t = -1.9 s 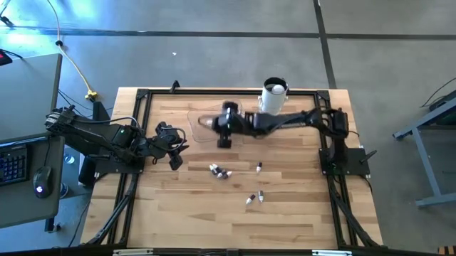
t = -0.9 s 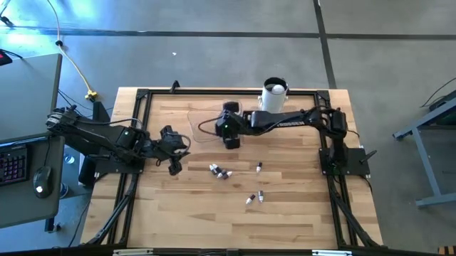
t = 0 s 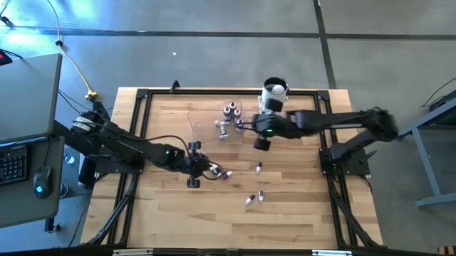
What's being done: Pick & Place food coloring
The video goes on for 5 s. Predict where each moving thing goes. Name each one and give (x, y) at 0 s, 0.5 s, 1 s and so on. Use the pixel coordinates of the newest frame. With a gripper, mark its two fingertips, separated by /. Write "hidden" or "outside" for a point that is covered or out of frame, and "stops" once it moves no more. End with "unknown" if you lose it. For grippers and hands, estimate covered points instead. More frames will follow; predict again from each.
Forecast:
small food coloring bottle: (213, 170) hidden hidden hidden hidden hidden hidden hidden hidden (215, 122) (215, 122)
robot's left gripper: (208, 162)/(207, 167) (215, 170)/(213, 175) (213, 168)/(212, 173) (214, 171)/(213, 174) (222, 163)/(222, 166) (223, 130)/(224, 132) (217, 125)/(218, 129) (213, 124)/(214, 129) (193, 132)/(194, 137) (210, 159)/(210, 164) (216, 167)/(216, 172)
robot's right gripper: (254, 123)/(255, 120) (260, 115)/(261, 112) (258, 115)/(259, 112) (258, 116)/(259, 112) (258, 116)/(259, 112) (258, 116)/(259, 112) (258, 116)/(259, 112) (255, 118)/(256, 114) (247, 129)/(250, 117) stops

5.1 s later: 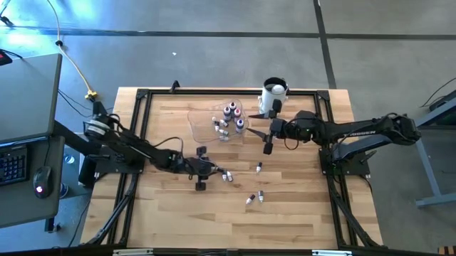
small food coloring bottle: (218, 169) (218, 169) hidden hidden hidden hidden hidden hidden hidden hidden (215, 126)
robot's left gripper: (218, 168)/(218, 173) (218, 165)/(218, 170) (220, 166)/(220, 169) (225, 136)/(226, 139) (218, 120)/(220, 123) (219, 122)/(220, 125) (220, 121)/(222, 125) (222, 124)/(222, 127) (221, 121)/(223, 126) (213, 118)/(216, 125) (196, 127)/(199, 134)
robot's right gripper: (246, 128)/(249, 117) (246, 127)/(249, 116) (246, 127)/(249, 116) (246, 127)/(249, 116) (246, 127)/(249, 117) (246, 127)/(249, 117) (247, 129)/(249, 118) (247, 132)/(248, 121) (246, 132)/(248, 121) (247, 132)/(248, 121) (248, 142)/(247, 132)

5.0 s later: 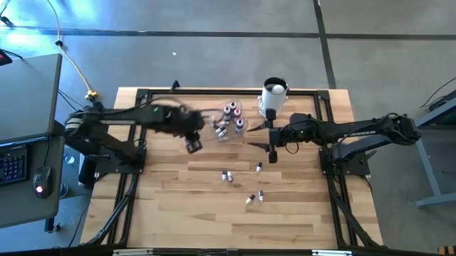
small food coloring bottle: (259, 167) (259, 167) (259, 167) (258, 167) (256, 165) (249, 157) (232, 141) hidden hidden hidden (225, 126)
robot's left gripper: (196, 127)/(199, 134) (189, 150)/(191, 157) (196, 149)/(199, 156) (200, 149)/(201, 157) stops
robot's right gripper: (248, 142)/(247, 132) (244, 161)/(240, 152) (261, 175)/(256, 168) (259, 173)/(254, 165) (258, 172)/(254, 165) (251, 167)/(250, 165) (226, 146)/(226, 143) (220, 122)/(220, 120) (220, 123)/(220, 119) (222, 133)/(222, 126) (230, 178)/(227, 172)

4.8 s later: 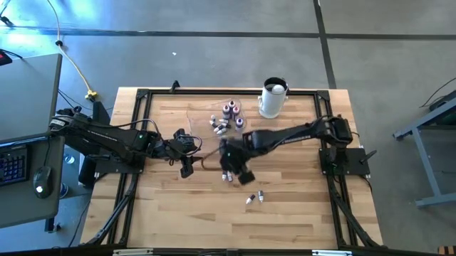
robot's right gripper: (230, 171)/(228, 165) (232, 179)/(227, 174) (232, 183)/(226, 178) (231, 178)/(227, 175) (231, 179)/(226, 175) (237, 176)/(231, 172) (239, 171)/(235, 166) (249, 164)/(247, 158) (252, 179)/(247, 175) (255, 172)/(251, 169) (254, 160)/(251, 155)

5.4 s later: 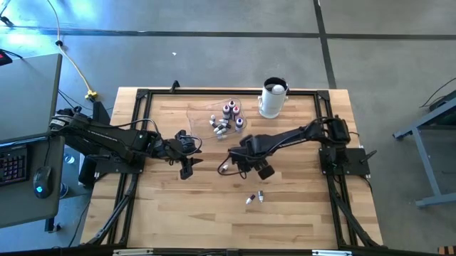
robot's left gripper: (201, 153)/(203, 160) (202, 152)/(203, 160) (202, 153)/(203, 160) (202, 152)/(203, 160) (202, 152)/(203, 160) (202, 152)/(204, 160) (202, 152)/(204, 159) (209, 156)/(212, 162) (219, 158)/(223, 164) (219, 161)/(222, 167) (224, 163)/(227, 169)
robot's right gripper: (258, 162)/(254, 156) (258, 164)/(254, 156) (257, 163)/(255, 157) (250, 163)/(249, 160) (212, 126)/(212, 123) (216, 122)/(216, 117) (222, 131)/(222, 123) (240, 123)/(242, 117) (236, 124)/(238, 118) (247, 133)/(248, 127) (260, 120)/(262, 114)

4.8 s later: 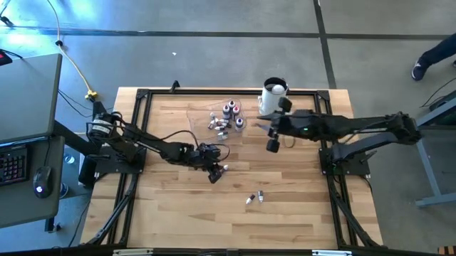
small food coloring bottle: (224, 169) (224, 169) hidden hidden hidden hidden hidden hidden hidden hidden (217, 129)
robot's left gripper: (220, 161)/(224, 167) (224, 165)/(226, 171) (223, 165)/(225, 170) (226, 162)/(227, 166) (223, 124)/(225, 127) (219, 123)/(221, 126) (220, 124)/(222, 127) (222, 123)/(224, 127) (223, 121)/(226, 128) (201, 125)/(205, 134) (174, 153)/(180, 161)
robot's right gripper: (255, 124)/(257, 118) (264, 121)/(265, 115) (263, 123)/(264, 118) (263, 123)/(264, 118) (263, 124)/(264, 118) (263, 124)/(264, 119) (263, 124)/(264, 119) (263, 124)/(264, 119) (263, 125)/(264, 120) (263, 126)/(264, 121) (245, 157)/(243, 152)

